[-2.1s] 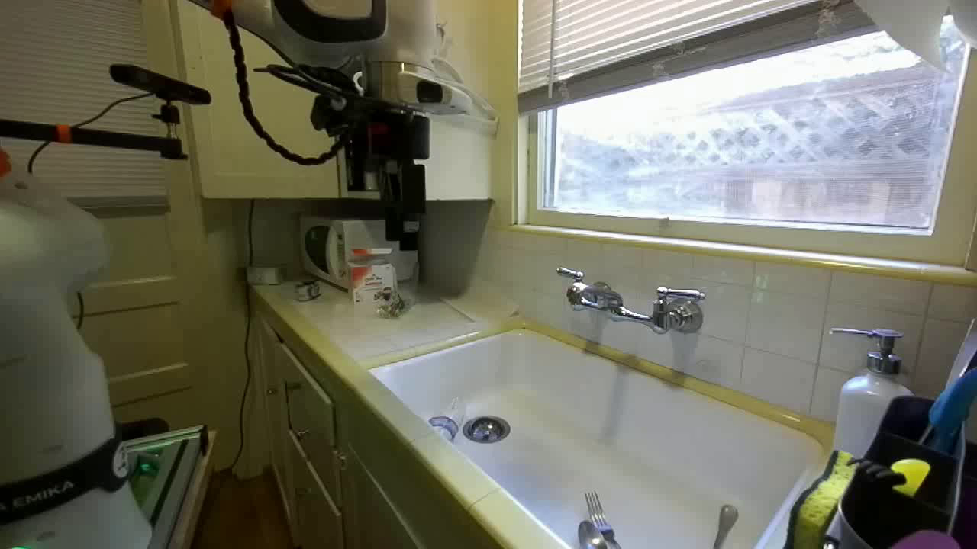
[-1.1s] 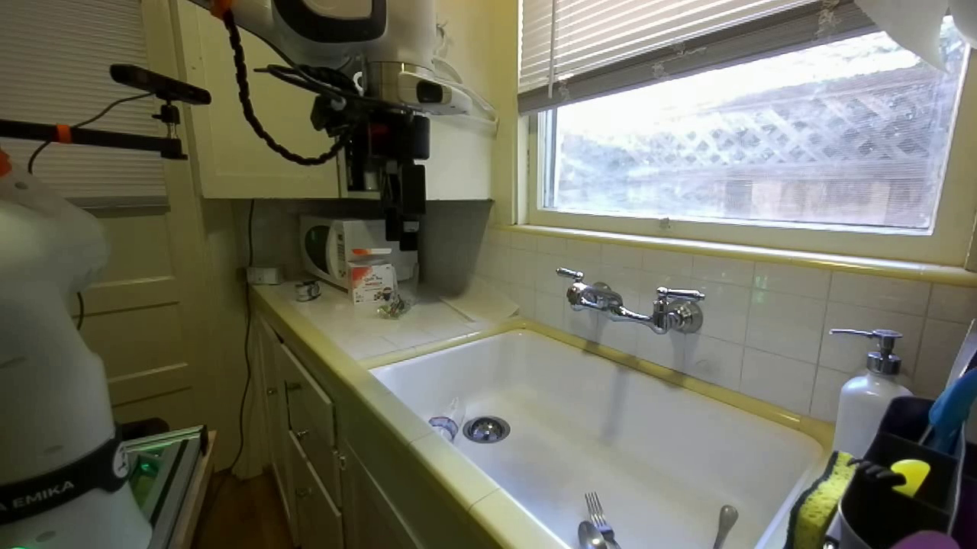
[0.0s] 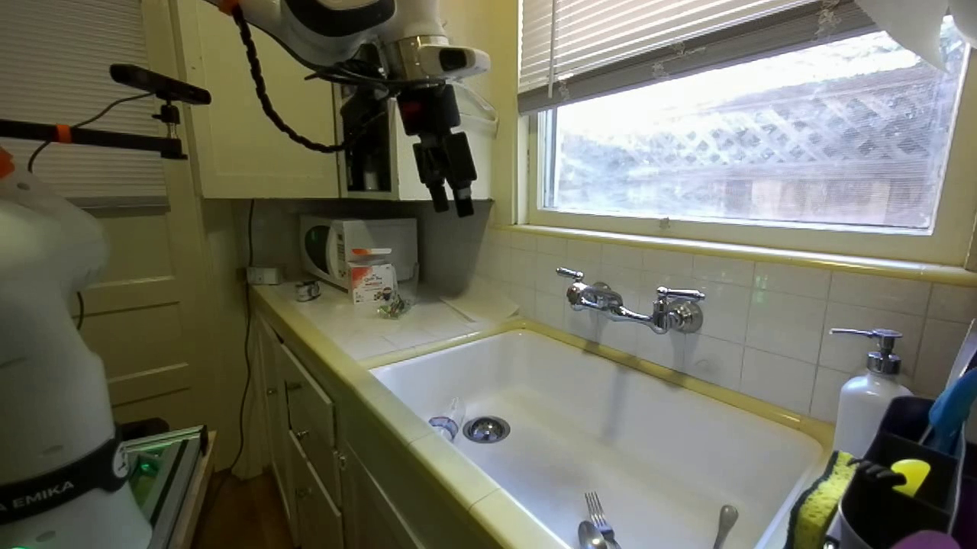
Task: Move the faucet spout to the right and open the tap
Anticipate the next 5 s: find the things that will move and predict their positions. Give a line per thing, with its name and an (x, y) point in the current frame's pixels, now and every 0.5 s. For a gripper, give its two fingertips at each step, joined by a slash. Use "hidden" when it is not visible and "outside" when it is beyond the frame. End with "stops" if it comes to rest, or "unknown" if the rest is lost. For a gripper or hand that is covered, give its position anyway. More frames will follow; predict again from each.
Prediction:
gripper: (466, 218)/(443, 214) (533, 201)/(499, 202) (556, 230)/(521, 227) (561, 264)/(531, 260) (598, 258)/(560, 256) (605, 281)/(564, 276) (604, 287)/(565, 281) (608, 284)/(570, 279) (616, 297)/(578, 291) (613, 300)/(577, 294) (627, 309)/(597, 307)

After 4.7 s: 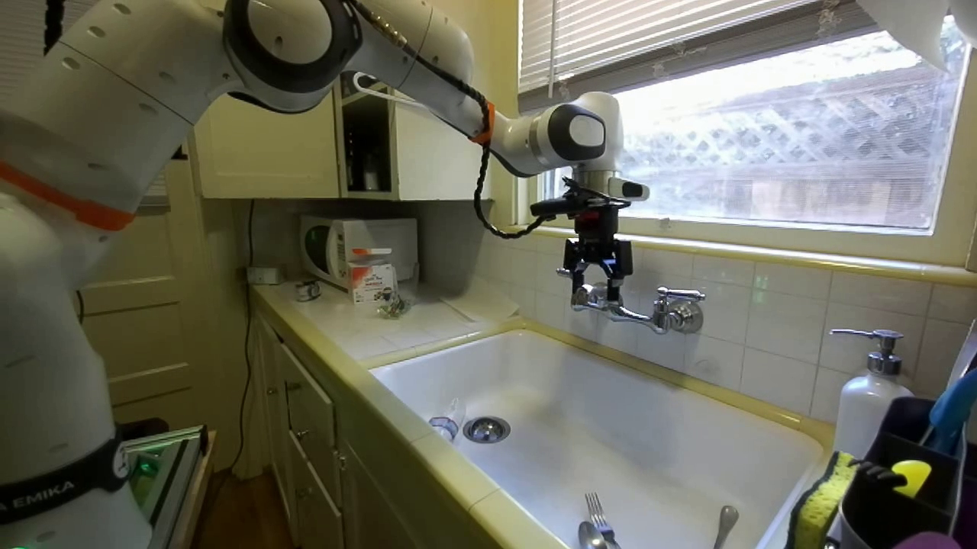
gripper: (615, 301)/(582, 296) (640, 316)/(614, 317) (628, 291)/(593, 295) (650, 251)/(615, 254) (675, 265)/(652, 260) (671, 268)/(657, 261) (662, 285)/(667, 272) (674, 294)/(697, 278) (673, 306)/(712, 291) (666, 307)/(710, 296) (665, 297)/(701, 284)

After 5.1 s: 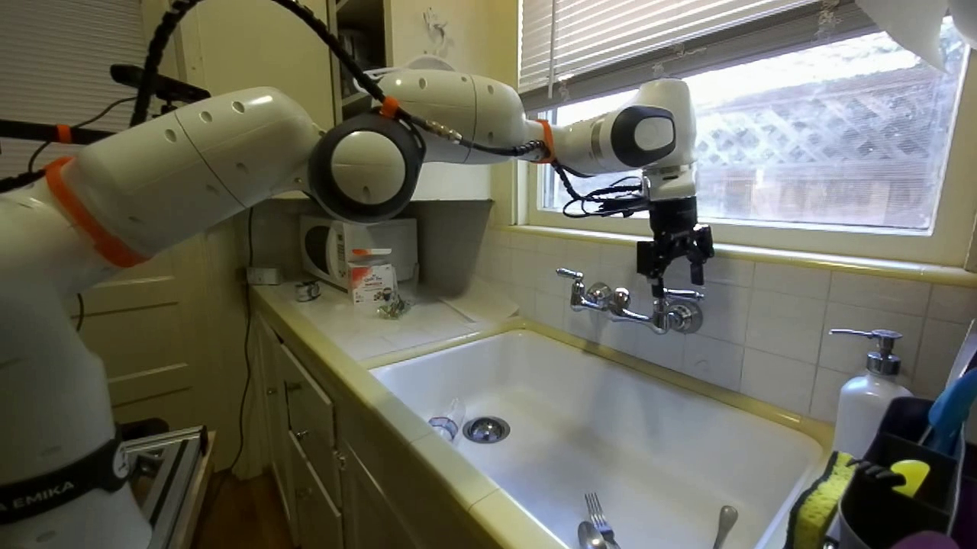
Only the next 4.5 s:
gripper: (663, 298)/(700, 285) (663, 298)/(698, 285) (662, 307)/(696, 294) (644, 301)/(678, 294) (621, 292)/(657, 292) (662, 291)/(694, 278) (668, 316)/(699, 303) (655, 314)/(687, 306) (644, 293)/(678, 287) (626, 244)/(657, 238)

